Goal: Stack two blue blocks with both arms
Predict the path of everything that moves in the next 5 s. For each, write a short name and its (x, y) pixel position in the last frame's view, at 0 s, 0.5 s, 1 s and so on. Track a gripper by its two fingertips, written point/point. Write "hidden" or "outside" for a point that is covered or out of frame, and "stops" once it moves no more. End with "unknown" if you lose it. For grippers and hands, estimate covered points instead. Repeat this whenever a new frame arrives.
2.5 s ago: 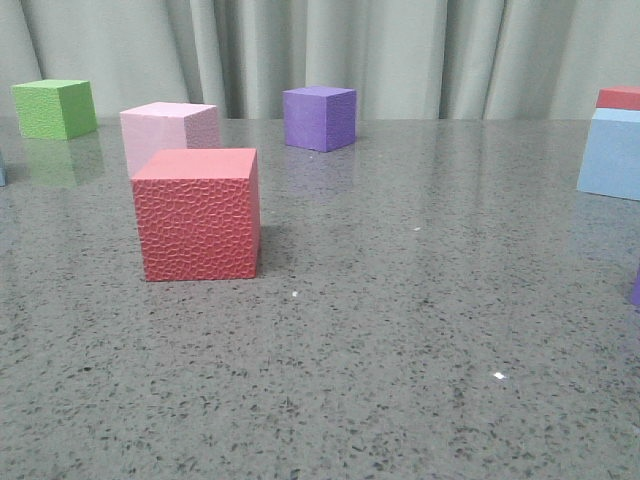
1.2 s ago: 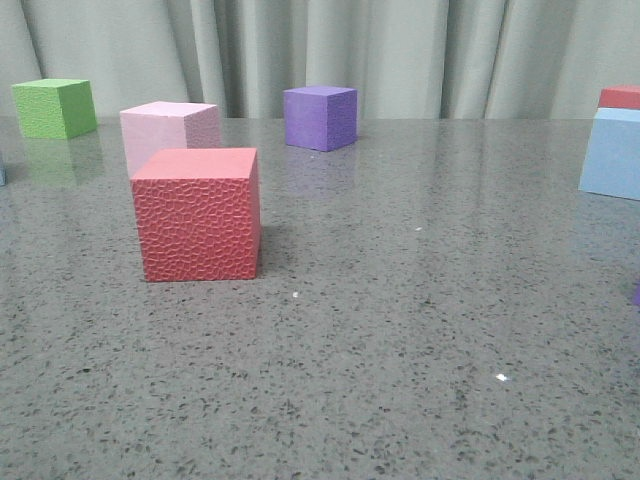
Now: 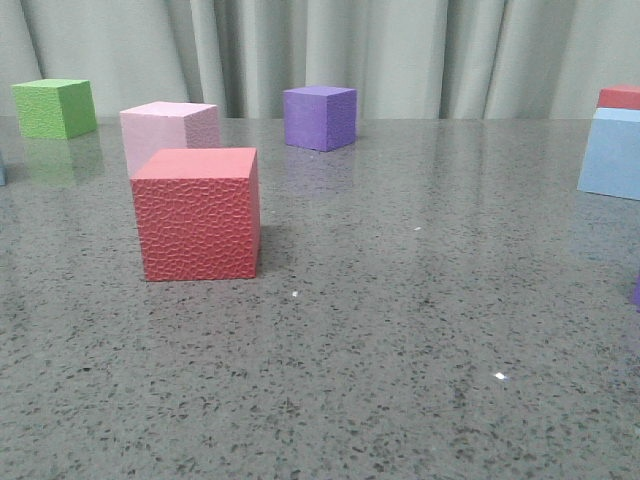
light blue block: (614, 153) (614, 153) (614, 153) (614, 153) (614, 153) (614, 153) (614, 153) (615, 153) (614, 139) (575, 120) (486, 127)
robot's right gripper: outside outside outside outside outside (619, 55)/outside (595, 102)/outside (583, 137)/outside (592, 137)/outside (531, 53)/(598, 57) (407, 57)/(466, 61)

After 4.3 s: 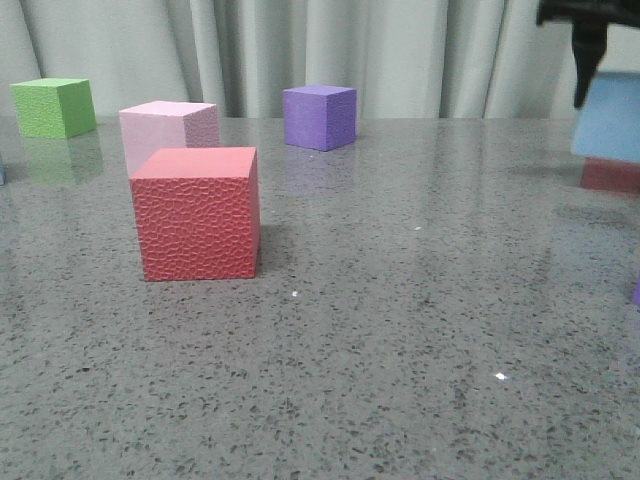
light blue block: (611, 117) (521, 124) (432, 131) (376, 137) (373, 144) (369, 150) stops
robot's right gripper: (583, 101)/outside (449, 25)/(510, 31) (367, 93)/(423, 98) (342, 131)/(398, 137) (332, 129)/(403, 138) (329, 79)/(404, 91) outside outside outside outside outside

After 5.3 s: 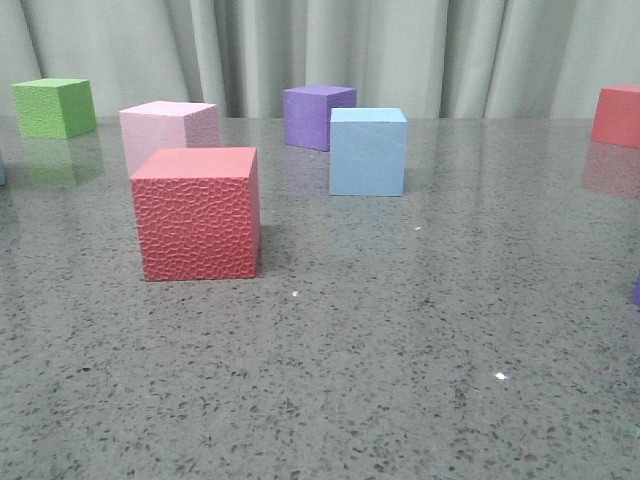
light blue block: (1, 168) (1, 168) (1, 168) (1, 168) (1, 168) (1, 168) (2, 164) (3, 160) (79, 80) (156, 1) (294, 22)

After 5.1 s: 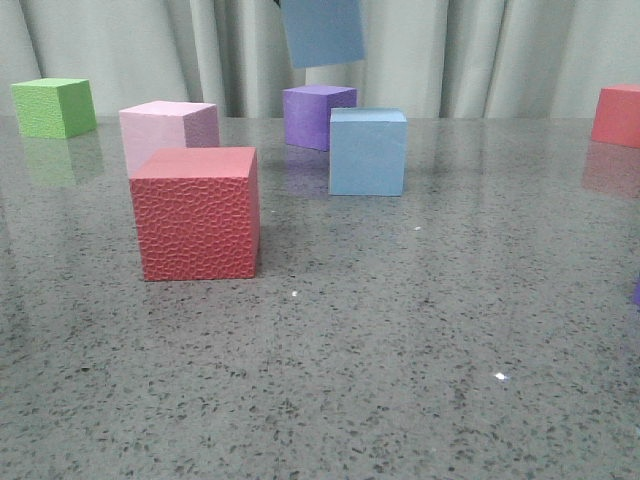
light blue block: (322, 26) (338, 42) (353, 58) (367, 71) (371, 70) (371, 76) stops
robot's left gripper: outside outside outside (338, 22)/(386, 6) (340, 22)/(388, 5) (334, 24)/(396, 2) (330, 20)/outside outside outside outside outside

